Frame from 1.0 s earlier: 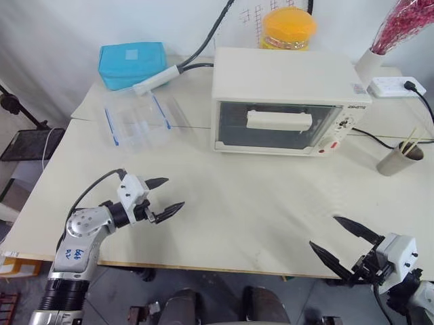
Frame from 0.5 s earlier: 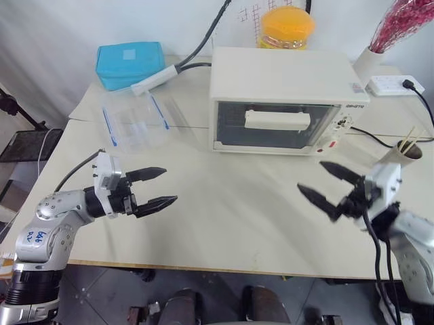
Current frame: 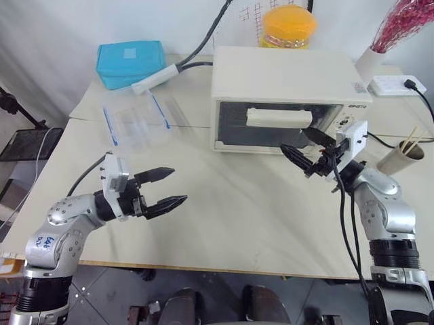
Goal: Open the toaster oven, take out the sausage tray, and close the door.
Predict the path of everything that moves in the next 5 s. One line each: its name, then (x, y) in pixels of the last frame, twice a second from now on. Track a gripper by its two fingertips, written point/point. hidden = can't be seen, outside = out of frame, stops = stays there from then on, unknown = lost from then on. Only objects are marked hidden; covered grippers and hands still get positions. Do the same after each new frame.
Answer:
glass toaster oven door: (273, 125) (274, 133) (275, 144) (279, 169) (262, 177) (263, 176) (258, 176) (256, 176) (254, 175) (255, 174) (257, 173)
ridged metal tray: hidden hidden (264, 110) (275, 112) (263, 110) (265, 110) (260, 109) (259, 109) (256, 108) (257, 125) (260, 139)
red sausage: hidden hidden (252, 109) (263, 110) (251, 110) (253, 109) (248, 108) (248, 108) (244, 108) (250, 126) (260, 143)
red sausage: hidden hidden (282, 118) (294, 121) (281, 118) (283, 118) (278, 117) (277, 117) (275, 116) (280, 137) (286, 155)
left gripper: (175, 170)/(188, 196) (191, 148)/(199, 164) (211, 120)/(213, 123) (229, 151)/(231, 154) (227, 175)/(229, 177) (197, 162)/(206, 176) (193, 167)/(203, 181) (203, 157)/(213, 172) (218, 104)/(230, 118) (216, 112)/(228, 122) (204, 122)/(214, 129)
right gripper: (302, 129)/(280, 146) (301, 138)/(278, 160) (302, 156)/(278, 185) (325, 200)/(305, 227) (339, 152)/(311, 181) (277, 116)/(258, 144) (267, 118)/(264, 131) (264, 123)/(262, 127) (262, 121)/(260, 125) (265, 144)/(264, 148) (268, 161)/(268, 166)

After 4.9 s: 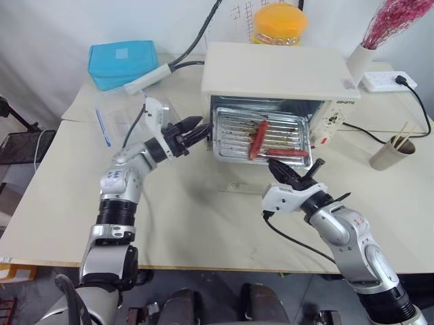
glass toaster oven door: (256, 173) (258, 174) (260, 175) (262, 175) (265, 175) (260, 174) (261, 175) (263, 168) (265, 157) (275, 131) (276, 124)
ridged metal tray: (262, 137) (252, 150) (241, 164) (243, 160) (214, 164) (159, 168) (140, 170) (139, 168) (141, 167) (153, 170) (203, 190)
red sausage: (258, 140) (266, 154) (273, 169) (277, 165) (233, 146) (175, 154) (137, 163) (132, 164) (134, 163) (145, 164) (193, 189)
red sausage: (287, 153) (284, 164) (281, 174) (284, 169) (241, 156) (187, 156) (160, 155) (160, 154) (164, 153) (178, 160) (224, 195)
left gripper: (202, 117)/(214, 125) (211, 139)/(216, 145) (219, 162)/(218, 166) (218, 164)/(216, 168) (190, 173)/(190, 178) (141, 183)/(143, 187) (125, 188)/(127, 191) (125, 186)/(128, 189) (128, 184)/(130, 188) (135, 185)/(137, 189) (175, 194)/(175, 198)
right gripper: (269, 158)/(269, 164) (263, 169)/(264, 174) (258, 180)/(259, 185) (260, 177)/(261, 183) (299, 197)/(296, 207) (321, 200)/(320, 204) (313, 179)/(312, 181) (316, 163)/(314, 166) (312, 164)/(310, 166) (330, 141)/(327, 143) (355, 187)/(339, 211)

